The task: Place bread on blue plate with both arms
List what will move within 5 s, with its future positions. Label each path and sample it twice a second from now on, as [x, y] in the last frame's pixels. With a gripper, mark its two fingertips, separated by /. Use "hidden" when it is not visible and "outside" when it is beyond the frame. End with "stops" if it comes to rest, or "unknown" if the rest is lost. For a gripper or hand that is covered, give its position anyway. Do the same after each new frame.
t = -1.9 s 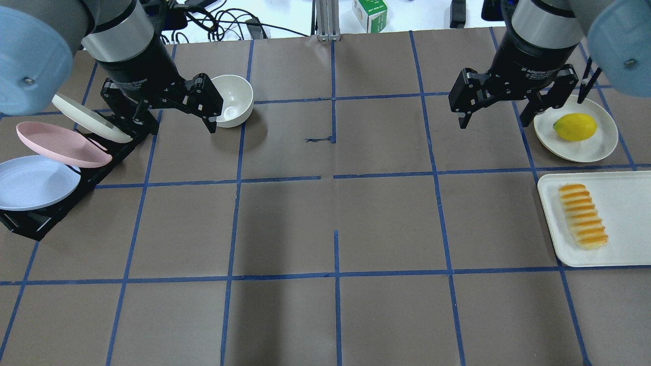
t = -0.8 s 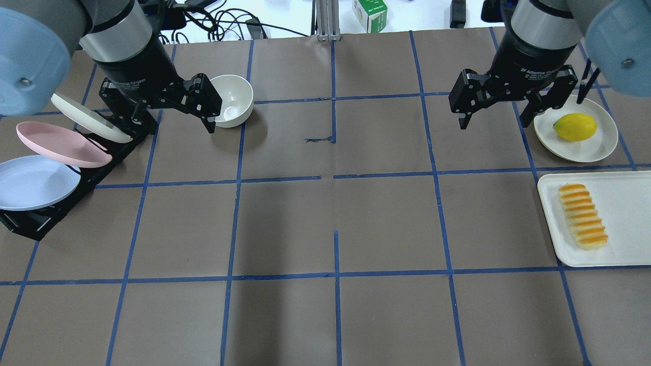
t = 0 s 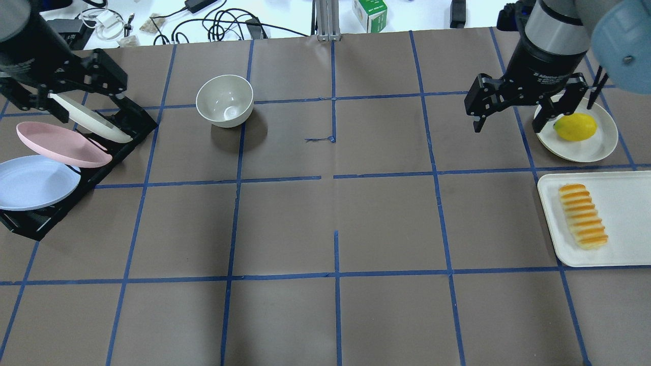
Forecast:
blue plate: [34, 183] [34, 183] [34, 183] [34, 183] [34, 183] [32, 182] [26, 182] [14, 181] [23, 194] [75, 188] [179, 162]
striped golden bread: [583, 216] [583, 216] [583, 216] [583, 216] [583, 216] [583, 216] [583, 216] [583, 216] [588, 212] [607, 194] [606, 148]
robot's left gripper: [68, 118]/[122, 107] outside/[18, 121] outside outside outside outside outside outside outside [20, 206]/[20, 206] [135, 170]/[135, 170]
robot's right gripper: [479, 129]/[534, 130] [538, 145]/[587, 146] [567, 166]/[611, 165] [568, 186]/[608, 186] [564, 197]/[604, 196] [564, 201]/[604, 200] [562, 208]/[601, 207] [560, 211]/[598, 210] [571, 210]/[590, 209] [597, 187]/[605, 187] [608, 140]/[614, 140]

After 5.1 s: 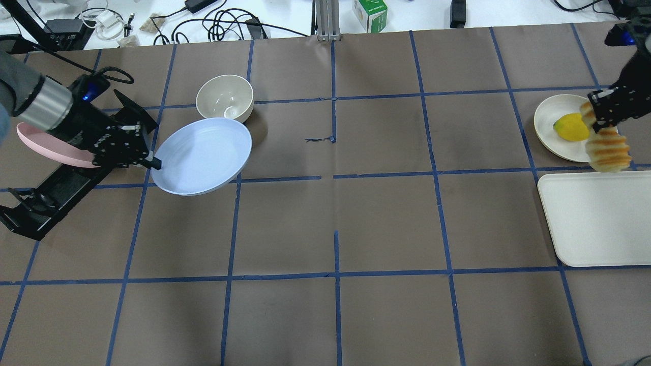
blue plate: [201, 157] [261, 162] [311, 171] [323, 175] stops
striped golden bread: [605, 138] [527, 132] [458, 135] [403, 144] [360, 154] [331, 167] [322, 175] [317, 179] stops
robot's left gripper: [156, 168]/[156, 168] [242, 164]/[242, 164] [279, 175]/[279, 175] [286, 178]/[286, 178] [269, 167]/[287, 162] [224, 143]/[262, 136] [180, 124]/[228, 121] [155, 127]/[208, 127] [150, 132]/[204, 131] [144, 130]/[199, 130] [142, 129]/[197, 129]
robot's right gripper: [596, 132]/[602, 132] [506, 113]/[512, 113] [451, 121]/[456, 121] [397, 133]/[402, 133] [357, 142]/[361, 142] [329, 156]/[333, 156] [318, 166]/[322, 166] [313, 174]/[331, 174] [308, 170]/[344, 169] [338, 143]/[378, 144] [389, 107]/[435, 109]

